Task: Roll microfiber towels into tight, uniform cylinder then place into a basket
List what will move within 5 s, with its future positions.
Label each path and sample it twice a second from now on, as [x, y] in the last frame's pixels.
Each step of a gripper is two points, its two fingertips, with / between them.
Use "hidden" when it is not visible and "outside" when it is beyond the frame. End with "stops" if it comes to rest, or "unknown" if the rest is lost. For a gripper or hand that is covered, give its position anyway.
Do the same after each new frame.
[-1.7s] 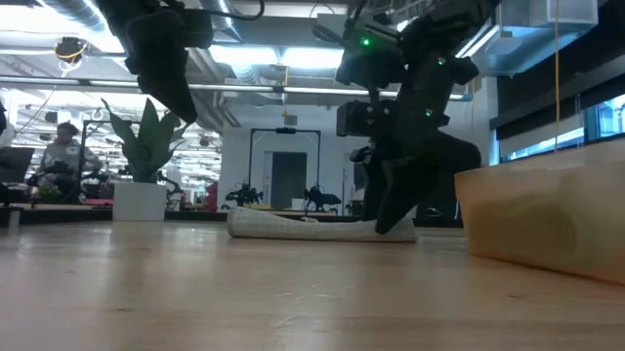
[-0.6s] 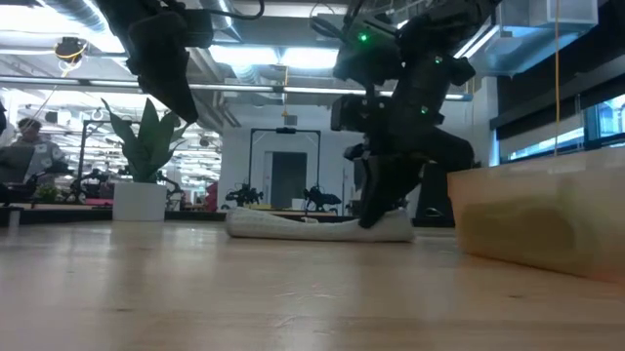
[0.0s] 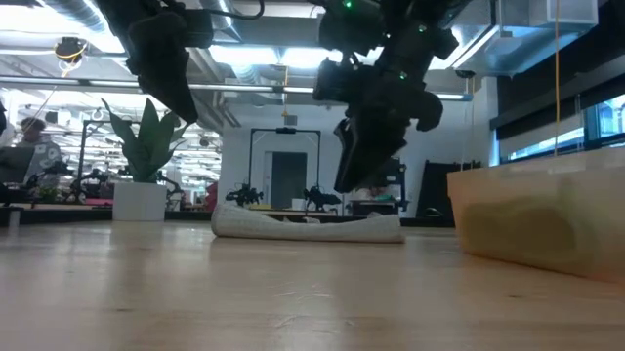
white waffle-weave towel: [308, 227] [309, 227] [310, 227] [309, 226] [310, 218] [314, 209] [327, 213] [341, 216] [341, 219] stops
robot's left gripper: [193, 122]/[194, 120] [193, 122]/[194, 120] [193, 122]/[194, 120] [214, 129]/[211, 128] [218, 184]/[213, 185] [209, 182]/[202, 183] stops
robot's right gripper: [344, 190]/[338, 190] [337, 238]/[331, 233] [332, 235]/[333, 228] [333, 234]/[333, 234] [336, 231]/[336, 231] [325, 184]/[326, 185] [354, 206]/[354, 206] [351, 209]/[355, 212] [341, 197]/[352, 206] [365, 205]/[373, 215] [361, 201]/[367, 210]

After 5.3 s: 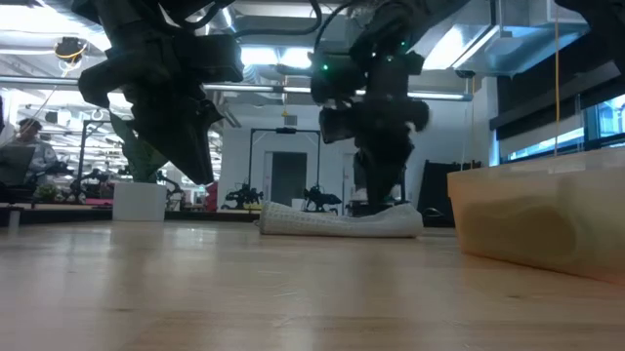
white waffle-weave towel: [341, 222] [341, 222] [342, 222] [342, 222] [337, 221] [346, 222] [344, 211] [335, 208] stops
robot's left gripper: [208, 183]/[202, 183] [209, 182]/[204, 183] [209, 182]/[204, 183] [209, 182]/[205, 182] [209, 182]/[205, 182] [209, 182]/[205, 182] [209, 182]/[205, 182] [210, 182]/[206, 182] [263, 159]/[263, 160] [293, 180]/[292, 180] [289, 198]/[290, 199]
robot's right gripper: [378, 204]/[373, 209] [370, 217]/[364, 214] [373, 238]/[366, 232] [371, 239]/[365, 233] [365, 237]/[364, 236] [385, 224]/[384, 224] [375, 192]/[375, 192] [357, 193]/[357, 194] [356, 197]/[356, 198] [358, 198]/[358, 198] [362, 199]/[362, 199]

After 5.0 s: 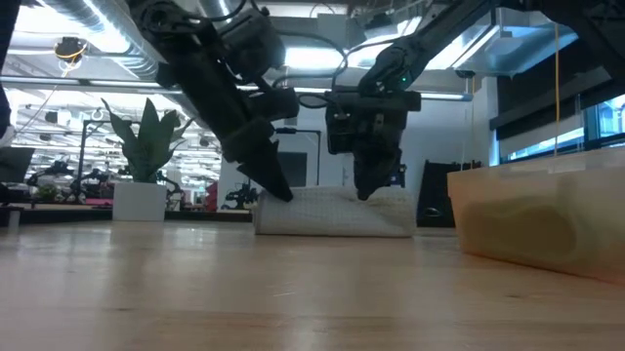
white waffle-weave towel: [335, 212] [344, 212] [343, 212] [335, 210] [327, 210] [321, 211] [322, 210] [342, 208] [352, 196] [353, 209] [354, 216]
robot's left gripper: [289, 198]/[290, 199] [295, 170]/[297, 169] [290, 210]/[290, 210] [291, 216]/[290, 217] [292, 229]/[290, 230] [290, 230]/[289, 231] [280, 220]/[278, 219] [265, 153]/[266, 150] [269, 140]/[270, 136] [268, 138]/[268, 133] [271, 143]/[271, 140]
robot's right gripper: [362, 199]/[362, 199] [370, 197]/[370, 198] [366, 197]/[366, 198] [352, 185]/[352, 186] [341, 187]/[341, 188] [329, 189]/[329, 190] [335, 191]/[335, 192] [371, 198]/[372, 199] [369, 163]/[369, 165] [369, 183]/[369, 186] [372, 209]/[373, 211]

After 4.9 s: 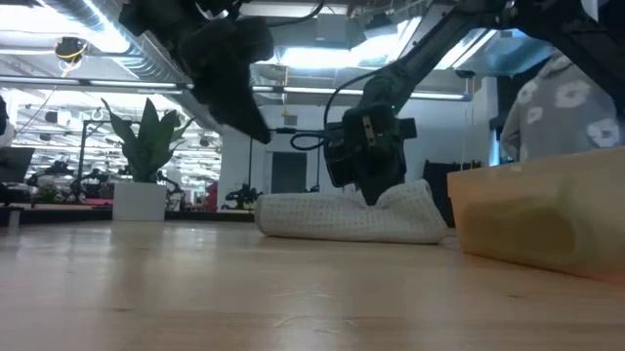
white waffle-weave towel: [353, 215] [356, 218] [356, 218] [355, 213] [354, 208] [353, 207] [353, 216] [347, 210] [349, 202] [356, 192] [359, 194]
robot's left gripper: [267, 142]/[266, 138] [272, 164]/[272, 162] [284, 205]/[283, 205] [303, 183]/[303, 183] [302, 159]/[301, 156] [294, 206]/[294, 206] [280, 231]/[278, 231] [277, 232]/[274, 232] [262, 178]/[260, 175] [268, 154]/[266, 149] [268, 155]/[266, 151]
robot's right gripper: [371, 203]/[372, 205] [375, 217]/[376, 218] [375, 217]/[375, 218] [378, 213]/[378, 215] [368, 181]/[369, 183] [367, 179]/[367, 182] [366, 202]/[367, 204] [351, 190]/[352, 192] [374, 172]/[375, 175] [370, 150]/[371, 152] [368, 157]/[368, 160]

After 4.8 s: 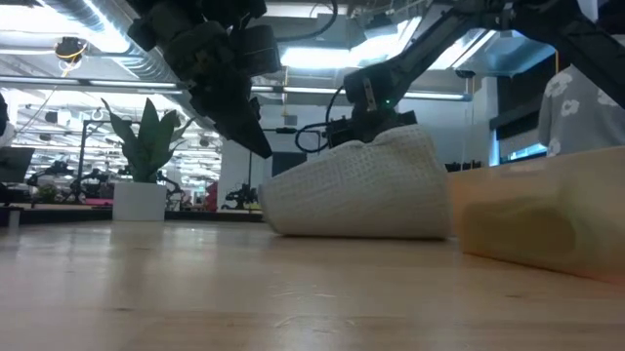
white waffle-weave towel: [359, 189] [359, 199] [359, 209] [366, 216] [374, 218] [377, 219] [378, 220] [378, 220] [378, 220] [379, 220] [371, 222]
robot's left gripper: [268, 154]/[266, 150] [269, 155]/[267, 152] [269, 156]/[267, 152] [268, 155]/[265, 152] [271, 153]/[269, 149] [276, 149]/[274, 145] [302, 208]/[299, 206] [313, 209]/[312, 209] [311, 234]/[311, 234] [303, 243]/[304, 243] [291, 253]/[291, 253]
robot's right gripper: [369, 143]/[370, 145] [372, 183]/[373, 186] [376, 206]/[377, 208] [390, 174]/[389, 176] [403, 199]/[402, 201] [396, 219]/[396, 221] [394, 215]/[394, 217] [394, 215]/[394, 216] [394, 211]/[394, 220] [403, 170]/[401, 184] [418, 188]/[411, 200]

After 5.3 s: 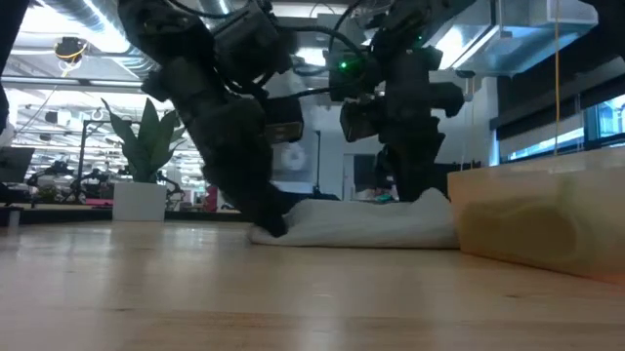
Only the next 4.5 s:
white waffle-weave towel: [362, 223] [342, 229] [310, 228] [320, 223] [308, 221] [306, 221] stops
robot's left gripper: [269, 255]/[269, 255] [245, 251]/[245, 250] [231, 242]/[231, 241] [235, 217]/[235, 216] [226, 200]/[226, 198] [223, 202]/[222, 200] [228, 197]/[228, 193] [211, 178]/[208, 171] [189, 121]/[185, 113] [184, 115]/[180, 107]
robot's right gripper: [413, 199]/[407, 206] [418, 232]/[412, 236] [360, 217]/[357, 219] [382, 144]/[370, 150] [402, 156]/[381, 162] [383, 157]/[364, 163] [375, 162]/[357, 167] [368, 203]/[352, 202] [362, 223]/[349, 220] [363, 252]/[350, 246]

